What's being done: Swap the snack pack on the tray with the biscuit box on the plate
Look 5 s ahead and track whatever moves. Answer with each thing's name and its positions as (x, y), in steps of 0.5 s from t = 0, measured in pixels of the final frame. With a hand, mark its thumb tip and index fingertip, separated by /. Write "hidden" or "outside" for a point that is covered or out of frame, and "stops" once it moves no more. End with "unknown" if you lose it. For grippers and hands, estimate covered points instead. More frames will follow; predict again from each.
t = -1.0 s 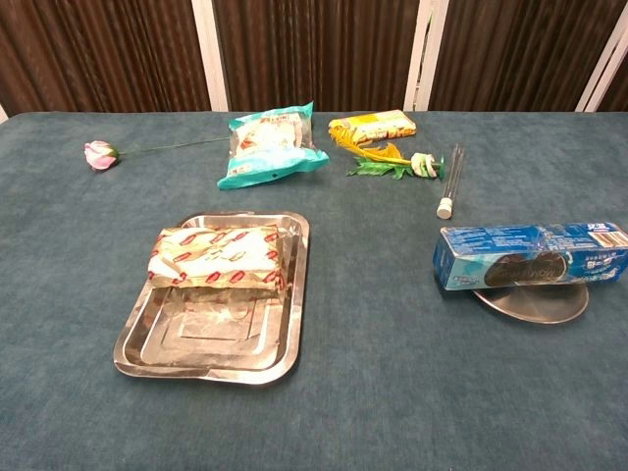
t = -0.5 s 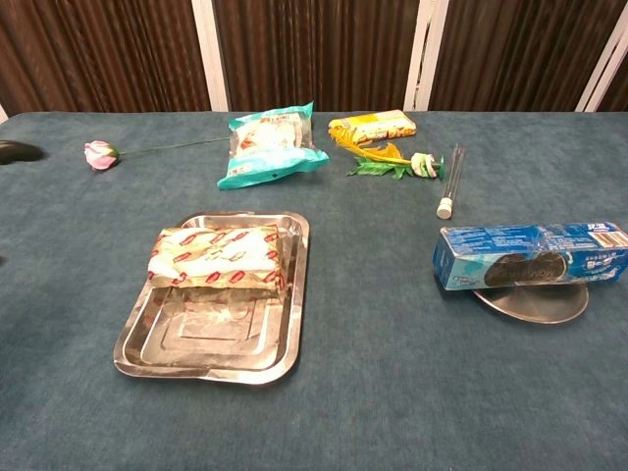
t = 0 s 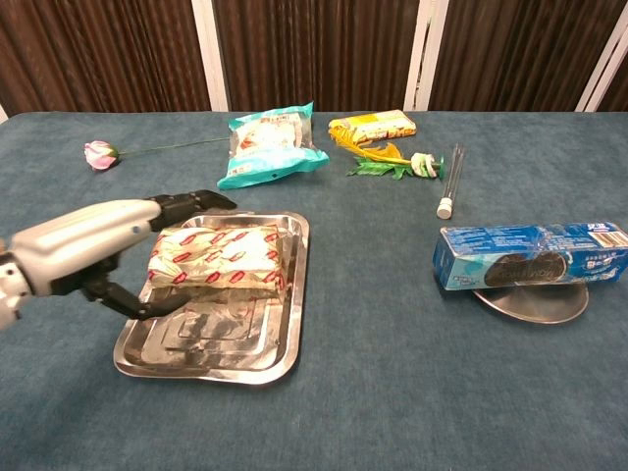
gold snack pack with red logos: (217, 258) (218, 258) (237, 223) (311, 159) (352, 181) (363, 200) stops
blue biscuit box: (532, 256) (532, 256) (532, 256) (532, 256) (532, 256) (532, 256) (532, 256) (529, 251) (526, 213) (462, 310) (428, 373)
round metal plate: (524, 281) (524, 281) (524, 281) (524, 281) (524, 281) (524, 281) (524, 281) (525, 282) (528, 292) hidden (529, 295)
left robot hand: (189, 297)/(237, 206) (211, 292)/(250, 219) (235, 243)/(249, 189) (309, 172)/(315, 128) (355, 181)/(372, 126) (317, 213)/(353, 150) (122, 231)/(170, 150) (7, 235)/(56, 144) (0, 232)/(44, 141) (0, 224)/(19, 131) (0, 220)/(9, 127)
right robot hand: outside outside outside outside outside outside (579, 288)/(521, 199) (547, 284)/(509, 210) (515, 248)/(498, 180) (462, 346)/(428, 269) (514, 380)/(422, 261)

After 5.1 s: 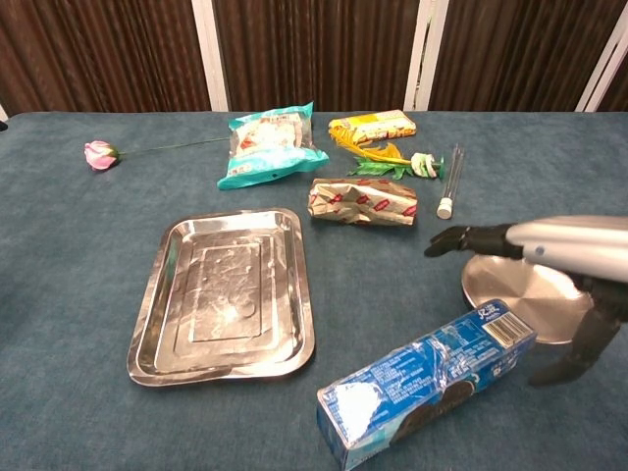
gold snack pack with red logos: (363, 201) (363, 201) (367, 201) (409, 201) (492, 215) (538, 266) (541, 274) (541, 274) (545, 270) stops
blue biscuit box: (423, 382) (423, 382) (423, 382) (423, 382) (423, 382) (423, 382) (423, 382) (423, 382) (427, 367) (420, 345) (341, 300)
left robot hand: (0, 220)/(8, 127) (0, 221)/(13, 129) (0, 222)/(5, 129) outside (1, 238)/(33, 144) (21, 284)/(88, 188) (123, 341)/(206, 235) (332, 425)/(404, 309) (428, 432)/(481, 333) (423, 390)/(467, 303) (371, 304)/(386, 270)
right robot hand: (530, 382)/(425, 253) (461, 231)/(410, 135) (383, 216)/(362, 159) (414, 212)/(406, 177) (501, 227)/(482, 188) (568, 264)/(533, 217) (626, 226)/(614, 133) outside outside outside outside

